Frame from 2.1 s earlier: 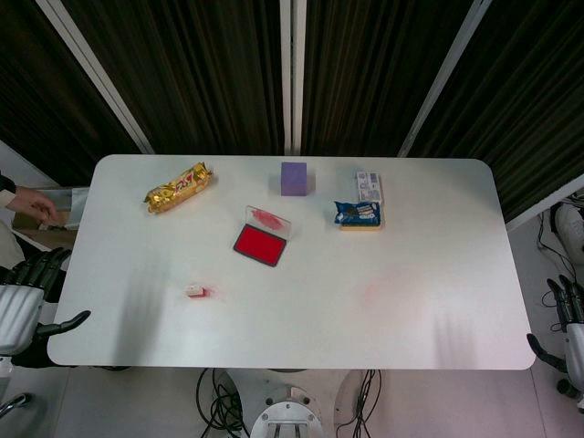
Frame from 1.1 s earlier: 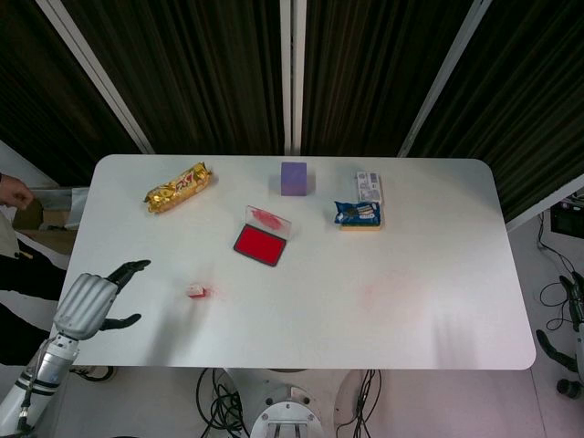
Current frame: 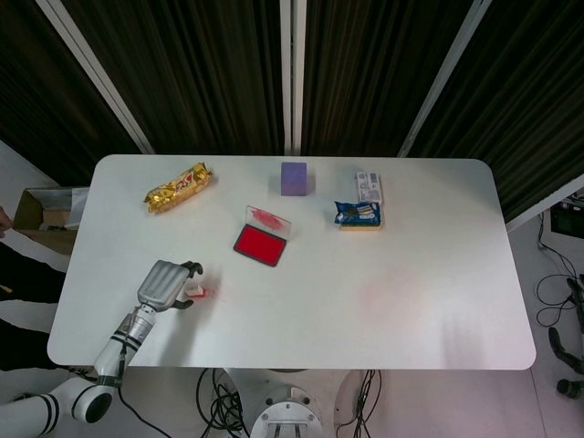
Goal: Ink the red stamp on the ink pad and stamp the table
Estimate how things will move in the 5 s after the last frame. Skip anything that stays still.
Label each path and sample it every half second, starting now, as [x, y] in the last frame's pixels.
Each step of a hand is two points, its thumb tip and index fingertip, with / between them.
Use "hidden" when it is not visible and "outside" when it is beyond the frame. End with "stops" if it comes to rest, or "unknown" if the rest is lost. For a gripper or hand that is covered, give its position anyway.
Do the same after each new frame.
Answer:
small red and white stamp: [195, 291] [195, 291] [194, 289] [196, 289] [213, 269] [243, 250] [257, 244] [257, 244] [255, 243] [240, 253] [218, 277]
left robot hand: [193, 302]/[201, 272] [195, 294]/[201, 275] [194, 294]/[198, 280] [197, 295]/[197, 283] [213, 274]/[212, 264] [244, 255]/[244, 244] [258, 248]/[259, 237] [257, 249]/[259, 237] [254, 248]/[256, 235] [240, 257]/[241, 245] [218, 282]/[218, 270]
right robot hand: [551, 329]/[568, 279] [548, 327]/[563, 278] [546, 327]/[559, 277] [546, 327]/[559, 277] [542, 326]/[555, 277] [542, 327]/[555, 278] [546, 327]/[560, 278] [544, 326]/[558, 277] [543, 326]/[556, 277] [536, 325]/[547, 277] [527, 326]/[534, 278]
human hand: [3, 235]/[11, 228] [5, 236]/[13, 229] [3, 235]/[10, 227] [2, 227]/[8, 219] [7, 228]/[15, 221] [9, 219]/[16, 214] [16, 198]/[23, 193] [20, 194]/[28, 189] [24, 202]/[33, 198] [29, 221]/[38, 216] [25, 219]/[33, 214]

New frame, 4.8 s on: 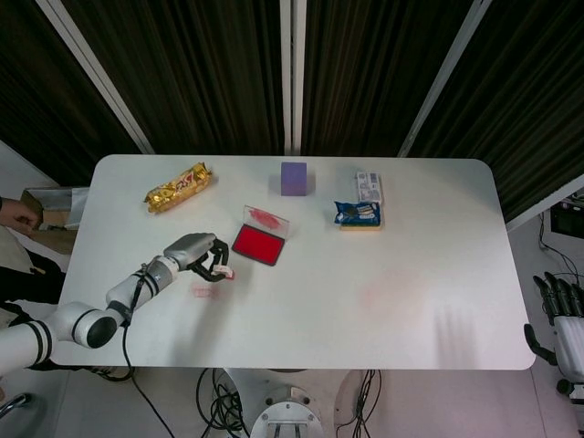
small red and white stamp: [224, 272] [210, 285] [202, 294] stops
left robot hand: [224, 276]/[224, 265] [210, 290]/[210, 278] [202, 298]/[202, 287] [202, 298]/[202, 287] [201, 299]/[202, 288] [200, 299]/[202, 288] [200, 299]/[203, 288] [200, 296]/[205, 285] [199, 296]/[207, 288] [198, 296]/[210, 283] [183, 279]/[195, 255]
human hand: [30, 230]/[38, 225] [18, 203]/[25, 198] [15, 190]/[22, 186] [33, 222]/[41, 217] [35, 231]/[43, 227] [30, 218]/[39, 213] [27, 214]/[35, 208] [26, 227]/[35, 221] stops

